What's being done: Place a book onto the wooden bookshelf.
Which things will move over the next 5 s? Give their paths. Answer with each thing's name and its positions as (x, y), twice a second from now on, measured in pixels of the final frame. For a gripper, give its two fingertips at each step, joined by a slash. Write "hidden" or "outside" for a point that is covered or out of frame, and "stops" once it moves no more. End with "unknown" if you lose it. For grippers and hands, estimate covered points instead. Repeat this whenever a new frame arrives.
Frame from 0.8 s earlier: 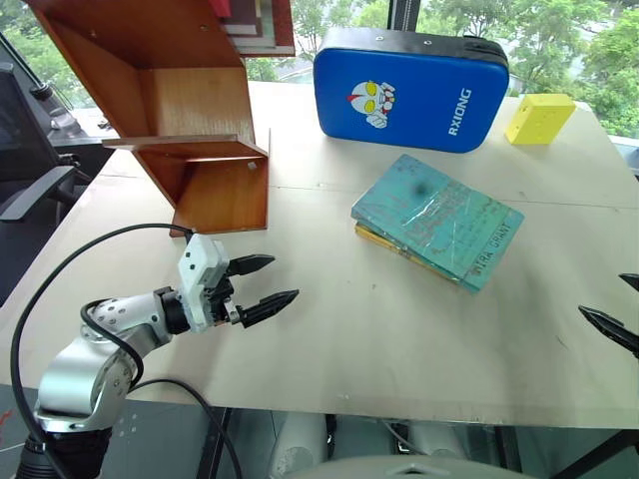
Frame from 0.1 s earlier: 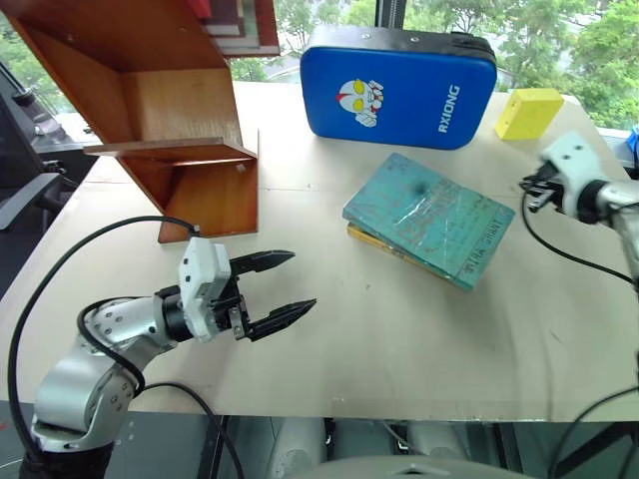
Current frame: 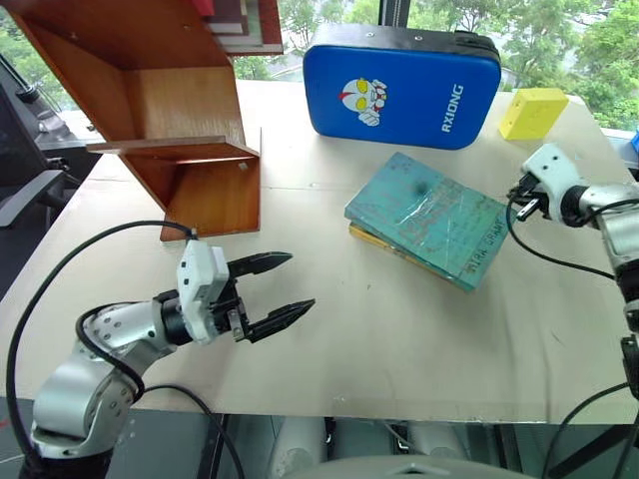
teal book: (434, 218) (428, 230) (423, 237) (420, 237) (412, 236) (350, 147) (233, 94) (191, 99) (170, 114) (162, 124) (170, 128)
left gripper: (294, 255)/(316, 300) (300, 260)/(326, 290) (328, 259)/(344, 276) (385, 245)/(374, 259) (397, 246)/(389, 255) (319, 192)/(324, 196) (245, 101)/(249, 117) (224, 93)/(227, 112) (214, 107)/(217, 125) (201, 114)/(203, 163) (257, 193)/(277, 243)
right gripper: (506, 195)/(513, 203) (516, 216)/(513, 228) (532, 231)/(519, 260) (551, 239)/(530, 295) (542, 243)/(520, 299) (509, 212)/(489, 265) (485, 187)/(467, 240) (479, 167)/(458, 222) (476, 148)/(453, 205) (465, 140)/(441, 197) (473, 141)/(451, 200)

